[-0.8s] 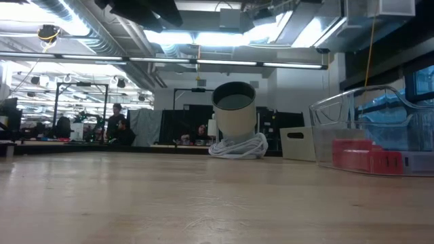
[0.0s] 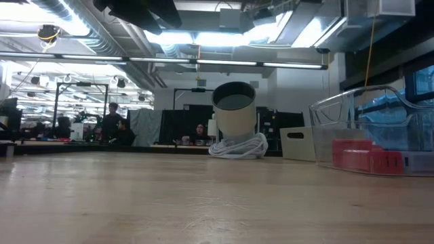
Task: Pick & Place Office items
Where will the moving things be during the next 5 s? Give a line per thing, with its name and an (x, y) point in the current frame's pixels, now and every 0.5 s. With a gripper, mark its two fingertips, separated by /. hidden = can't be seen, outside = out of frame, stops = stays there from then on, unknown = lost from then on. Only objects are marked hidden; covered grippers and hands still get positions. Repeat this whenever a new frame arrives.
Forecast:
robot's left gripper: (161, 34)/(180, 27) (161, 33)/(181, 27) (161, 33)/(181, 27) (161, 33)/(181, 27) (161, 33)/(181, 27) (168, 20)/(186, 13) outside outside outside outside outside
robot's right gripper: outside outside outside outside outside outside outside outside/(357, 1) (359, 16)/(353, 34) (350, 26)/(336, 46) (330, 49)/(321, 64)

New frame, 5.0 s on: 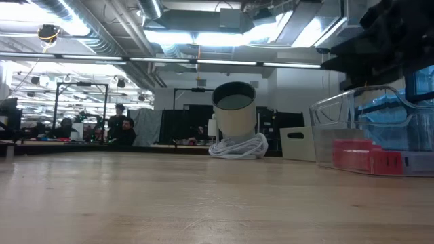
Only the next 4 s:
robot's left gripper: outside outside (93, 18)/(103, 4) (106, 26)/outside (115, 37)/(110, 13) (122, 47)/(117, 28) (111, 77)/(121, 69) stops
robot's right gripper: (330, 49)/(321, 64) (328, 79)/(321, 91) (324, 88)/(320, 97) (320, 95)/(325, 100) (323, 101)/(331, 104) (325, 107)/(335, 110) (326, 109)/(335, 111) (325, 110)/(328, 114) (325, 110)/(328, 115)

